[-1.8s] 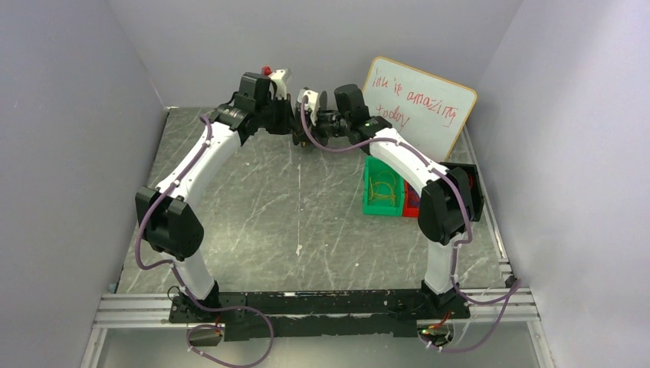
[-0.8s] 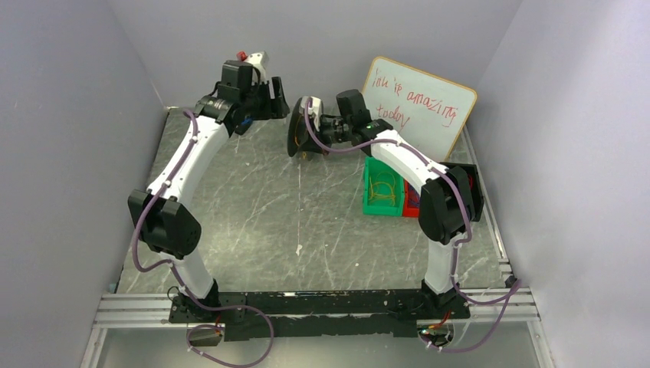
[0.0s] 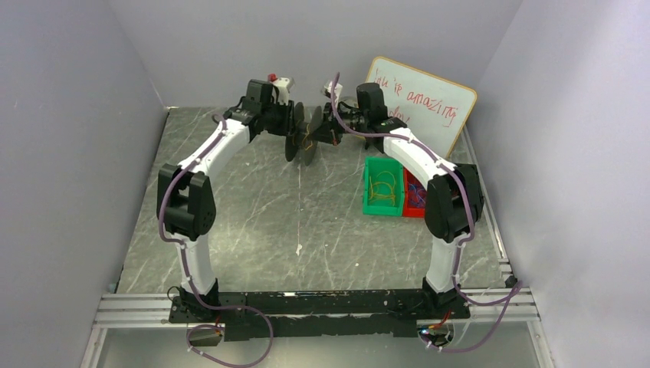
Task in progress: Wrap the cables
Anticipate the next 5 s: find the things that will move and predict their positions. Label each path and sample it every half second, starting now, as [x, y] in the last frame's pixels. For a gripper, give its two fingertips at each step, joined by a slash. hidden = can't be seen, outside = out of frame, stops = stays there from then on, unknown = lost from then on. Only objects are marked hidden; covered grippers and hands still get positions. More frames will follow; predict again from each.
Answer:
black spool: [304, 133] [310, 142] [310, 152] [308, 161] [301, 163] [299, 164] [299, 165] [299, 166] [301, 165] stops
yellow cable: [307, 138] [309, 135] [315, 140] [315, 146] [308, 148] [305, 150] [304, 152] stops
robot's left gripper: [290, 129]/[297, 130] [298, 136]/[298, 136] [294, 146]/[294, 146] [291, 153]/[294, 156] [278, 137]/[292, 152] [283, 128]/[295, 148] [292, 143]/[294, 151] [292, 149]/[293, 151] [293, 148]/[293, 148] [299, 147]/[299, 147] [300, 148]/[300, 148]
robot's right gripper: [308, 137]/[308, 137] [307, 126]/[307, 126] [324, 120]/[324, 120] [326, 138]/[326, 138] [317, 146]/[317, 146] [311, 151]/[311, 151] [311, 154]/[311, 154] [311, 155]/[311, 155] [311, 156]/[311, 156] stops

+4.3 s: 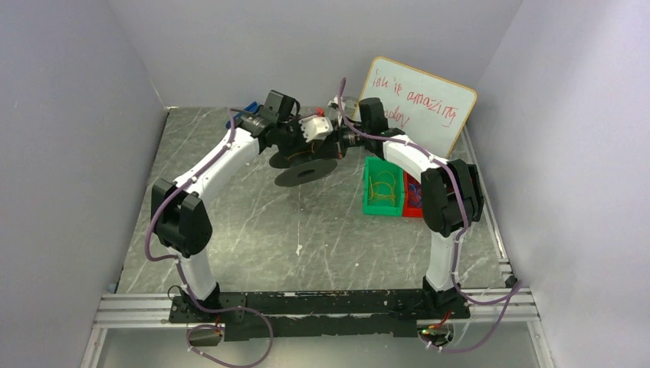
yellow cable: [304, 153] [304, 155] [303, 158] [300, 162] [299, 163] stops

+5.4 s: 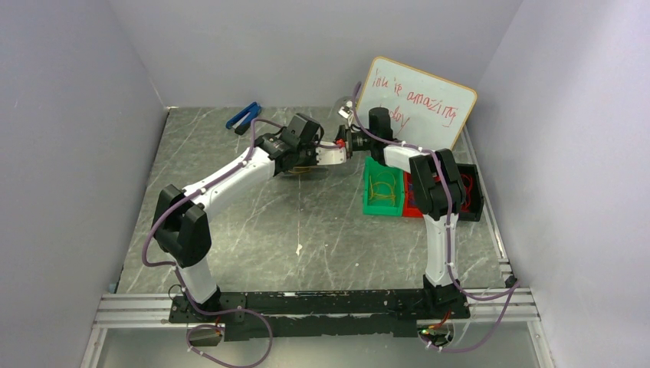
black spool: [296, 157] [295, 157] [294, 158] [292, 159] [292, 158] [288, 150] [281, 139] [278, 130] stops
yellow cable: [298, 168] [297, 169] [296, 169] [294, 169] [292, 161] [286, 150] [278, 138] [273, 129] [274, 125] stops
robot's left gripper: [300, 152]/[300, 153] [300, 154]/[300, 154] [300, 155]/[300, 155] [299, 155]/[299, 155] [288, 145]/[288, 145] [279, 134]/[279, 134] [273, 126]/[273, 126] [264, 123]/[264, 123] [265, 122]/[265, 123] [264, 124]/[264, 124] [266, 128]/[266, 128]
robot's right gripper: [319, 158]/[319, 158] [319, 158]/[319, 158] [320, 157]/[320, 157] [323, 152]/[323, 151] [337, 155]/[338, 147] [307, 205]/[303, 195] [287, 189]/[284, 179] [280, 180]/[275, 172] [273, 169]/[268, 163] [272, 164]/[272, 164] [274, 174]/[274, 174]

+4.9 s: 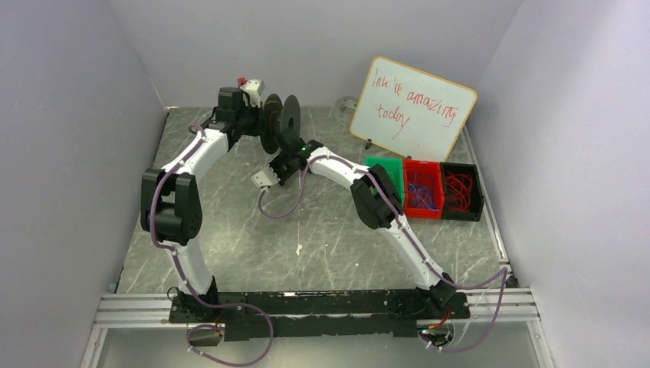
black spool: [280, 125] [281, 130] [283, 136] [286, 130] [292, 113] [296, 115] [298, 118] [298, 121] [299, 127] [303, 129] [308, 127]
yellow cable: [275, 123] [276, 124] [278, 127] [279, 121] [282, 103] [285, 105] [287, 107] [288, 111] [289, 119] [294, 124] [300, 128]
robot's left gripper: [264, 126]/[265, 126] [271, 134]/[271, 134] [265, 140]/[265, 140] [265, 133]/[265, 133] [270, 112]/[270, 112] [274, 116]/[274, 116] [275, 117]/[275, 117] [273, 118]/[274, 118] [274, 130]/[274, 130] [279, 131]/[279, 131] [289, 132]/[289, 132]
robot's right gripper: [274, 171]/[274, 171] [278, 173]/[277, 171] [297, 155]/[294, 150] [321, 156]/[318, 148] [330, 183]/[324, 173] [326, 170]/[316, 160] [324, 167]/[312, 159] [315, 160]/[315, 160] [295, 184]/[295, 184] stops

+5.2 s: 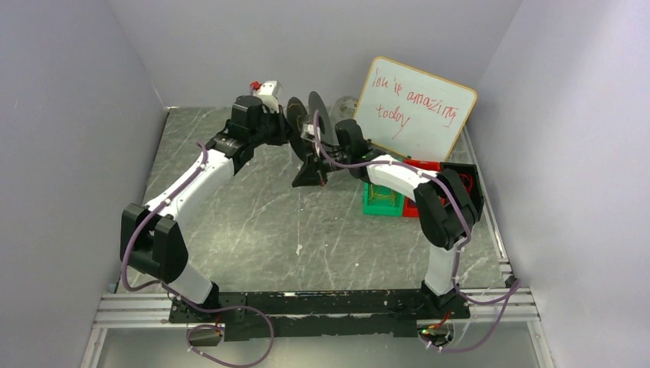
black spool: [310, 127] [286, 155] [289, 157] [303, 166] [304, 170] [302, 157] [298, 150] [293, 148] [295, 162] stops
yellow cable: [303, 131] [294, 153] [296, 148] [302, 154] [294, 167] [290, 159] [288, 153] [283, 151] [285, 162] [288, 166] [282, 172]
robot's left gripper: [290, 131]/[291, 131] [271, 151]/[271, 151] [276, 152]/[276, 152] [288, 161]/[288, 161] [284, 160]/[284, 161] [281, 148]/[281, 148] [276, 145]/[276, 145] [269, 143]/[270, 143] [277, 154]/[277, 154] [282, 160]/[282, 161] [277, 152]/[277, 152]
robot's right gripper: [294, 183]/[294, 183] [319, 146]/[319, 146] [323, 136]/[323, 136] [336, 121]/[336, 121] [348, 147]/[348, 147] [333, 154]/[333, 154] [333, 169]/[333, 169] [313, 195]/[313, 195] [286, 163]/[286, 163] [315, 128]/[315, 128] [335, 142]/[335, 142]

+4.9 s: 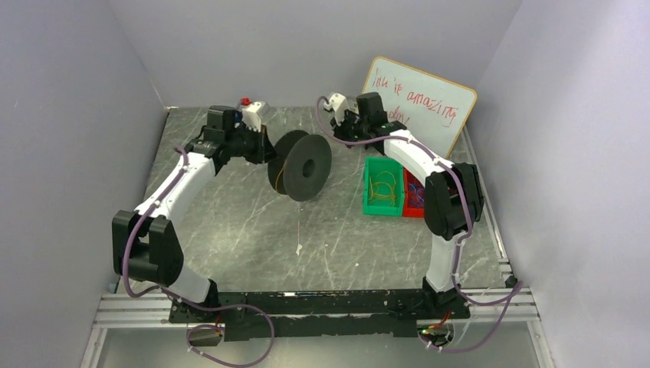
yellow cable: [282, 174] [275, 161] [273, 161] [276, 162] [287, 162] [295, 162] [298, 165] [298, 166] [298, 161] [297, 164] [297, 167]
robot's left gripper: [279, 156]/[279, 156] [273, 148]/[274, 148] [268, 154]/[268, 154] [268, 152]/[268, 152] [281, 154]/[281, 154] [291, 154]/[291, 154] [294, 159]/[297, 160] [294, 159]/[294, 159] [290, 155]/[290, 155] [292, 154]/[292, 154] [296, 160]/[296, 160]
robot's right gripper: [334, 136]/[334, 136] [330, 157]/[330, 157] [312, 178]/[312, 178] [313, 181]/[313, 181] [310, 187]/[310, 187] [313, 175]/[313, 175] [311, 176]/[311, 176] [312, 178]/[312, 178] [302, 212]/[302, 212] [287, 166]/[287, 166] [316, 137]/[316, 137]

